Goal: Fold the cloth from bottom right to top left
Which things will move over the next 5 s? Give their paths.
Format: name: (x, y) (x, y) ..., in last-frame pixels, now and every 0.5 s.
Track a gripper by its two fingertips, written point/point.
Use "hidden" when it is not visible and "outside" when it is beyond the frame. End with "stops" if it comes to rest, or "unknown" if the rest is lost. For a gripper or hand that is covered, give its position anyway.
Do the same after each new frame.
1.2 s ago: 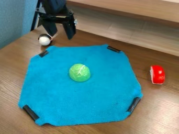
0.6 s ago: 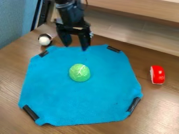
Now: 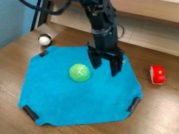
blue cloth: (80, 84) (80, 84) (80, 84) (80, 85) (78, 84) (73, 82) (69, 77) (64, 74) (58, 73) (56, 72) (59, 74)
green toy cabbage: (80, 72) (80, 72) (80, 72) (82, 73) (83, 74) (83, 74) (84, 74) hidden hidden hidden hidden
black robot gripper: (96, 68)/(114, 76) (115, 87)/(136, 96) (120, 98)/(141, 110) (124, 100)/(136, 107) (122, 95)/(127, 97) (110, 77)/(114, 79) (91, 59)/(94, 60) (71, 53)/(74, 54) (58, 56)/(61, 56) (52, 60)/(56, 60) (53, 56)/(61, 57)

